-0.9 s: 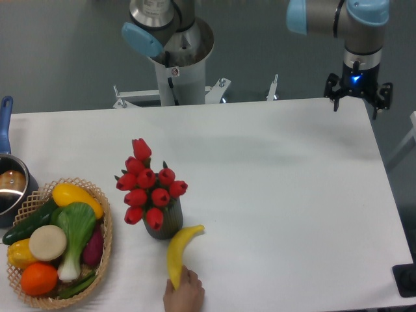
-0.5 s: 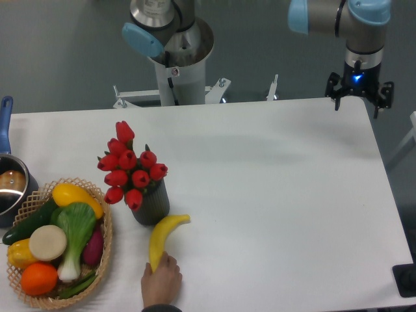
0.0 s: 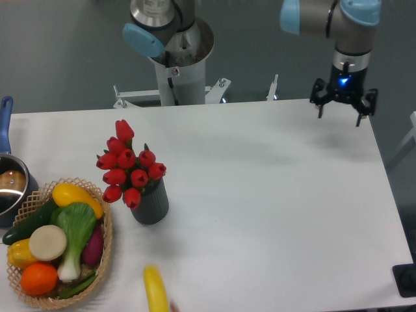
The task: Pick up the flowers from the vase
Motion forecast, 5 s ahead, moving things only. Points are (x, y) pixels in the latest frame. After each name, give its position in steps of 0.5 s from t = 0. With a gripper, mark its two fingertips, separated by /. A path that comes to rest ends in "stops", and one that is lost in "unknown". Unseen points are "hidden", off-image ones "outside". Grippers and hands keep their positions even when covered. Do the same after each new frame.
red tulip bouquet: (129, 167) (129, 167) (129, 167) (129, 167) (129, 167) (129, 167) (129, 168) (130, 169) (131, 170) (133, 167) (142, 156)
gripper: (357, 125)/(322, 117) (319, 132)/(285, 123) (271, 158)/(238, 143) (232, 171)/(200, 150) (195, 176)/(166, 150) (168, 184)/(142, 154) (147, 185)/(126, 157) (135, 175)/(135, 175) (136, 172)/(136, 172) (137, 166)/(137, 166) (140, 157)/(140, 157)

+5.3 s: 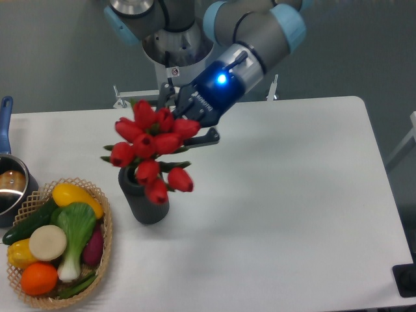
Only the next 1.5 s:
red tulip bouquet: (151, 150) (211, 131) (272, 174) (327, 189)
gripper: (149, 151)/(149, 151) (201, 132)/(201, 132) (261, 170)/(261, 170) (319, 175)/(319, 175)

